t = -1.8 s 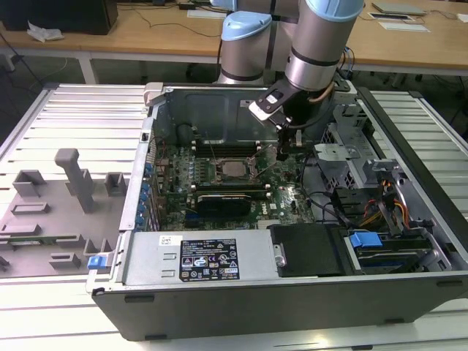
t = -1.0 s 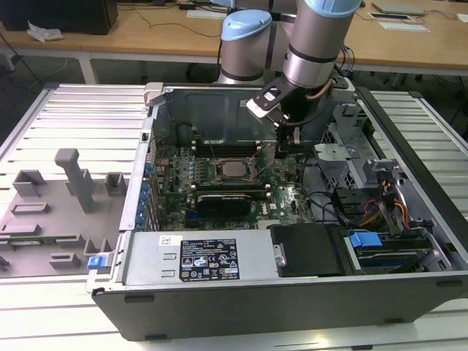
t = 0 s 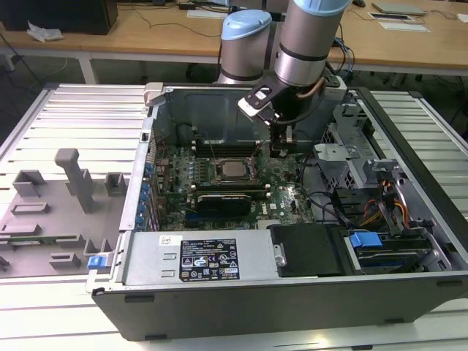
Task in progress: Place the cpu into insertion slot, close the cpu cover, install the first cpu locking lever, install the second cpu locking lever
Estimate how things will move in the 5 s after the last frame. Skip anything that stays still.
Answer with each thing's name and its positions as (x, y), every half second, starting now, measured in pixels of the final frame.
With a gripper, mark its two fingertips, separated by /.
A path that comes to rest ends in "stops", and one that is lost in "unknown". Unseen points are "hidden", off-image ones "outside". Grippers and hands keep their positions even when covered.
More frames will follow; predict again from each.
metal cpu cover: (258, 156) (257, 156) (255, 156) (254, 155) (252, 155) (248, 158) (241, 164) (235, 169) stops
cpu locking lever: (263, 165) (261, 164) (259, 163) (257, 162) (255, 162) (251, 164) (243, 171) (236, 176) stops
gripper: (273, 155)/(272, 155) (269, 155)/(269, 155) (267, 154)/(267, 154) (263, 153)/(263, 153) (259, 153)/(259, 153) (258, 153)/(258, 153) (257, 153)/(257, 153) (253, 154)/(252, 153) (248, 155)/(248, 155) (244, 157)/(244, 157) (239, 159)/(239, 158)

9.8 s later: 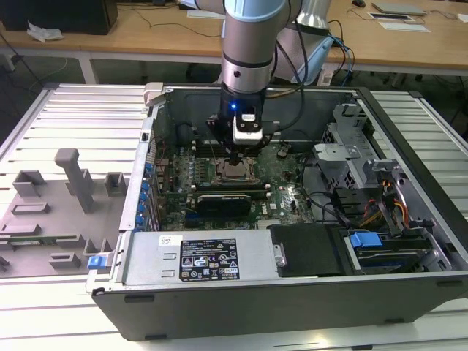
gripper: (235, 163)/(235, 163) (235, 163)/(235, 163) (235, 163)/(235, 163) (235, 164)/(235, 164) (237, 165)/(237, 165) (238, 165)/(237, 165) (234, 166)/(233, 166) (229, 166)/(228, 166) (226, 167)/(226, 167) stops

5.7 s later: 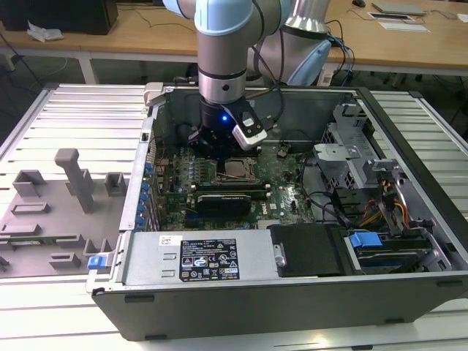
gripper: (221, 170)/(221, 170) (222, 170)/(222, 170) (223, 170)/(223, 170) (224, 170)/(223, 170) (225, 168)/(224, 168) (234, 168)/(233, 168) (234, 163)/(234, 163) (235, 157)/(234, 157) stops

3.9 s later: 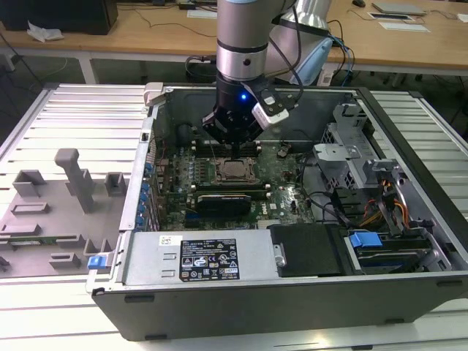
gripper: (235, 156)/(234, 157) (235, 156)/(234, 157) (235, 157)/(234, 157) (235, 154)/(235, 154) (234, 153)/(234, 153) (228, 152)/(227, 152) (219, 152)/(219, 152) (211, 152)/(211, 152) (204, 150)/(204, 150) (202, 146)/(202, 146) (204, 141)/(203, 141)

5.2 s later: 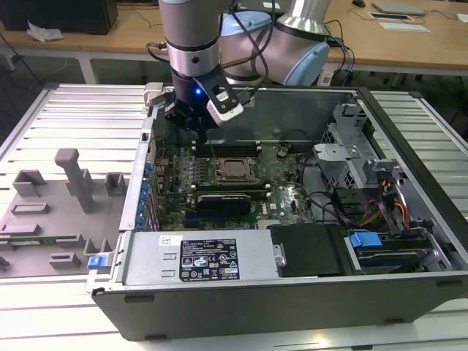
cpu locking lever: (211, 147) (216, 148) (221, 150) (226, 151) (230, 152) stops
gripper: (203, 140)/(203, 140) (204, 138)/(203, 138) (213, 139)/(213, 139) (221, 139)/(221, 139) (223, 140)/(223, 140) (228, 140)/(227, 140) (230, 142)/(230, 142) (231, 145)/(231, 145) stops

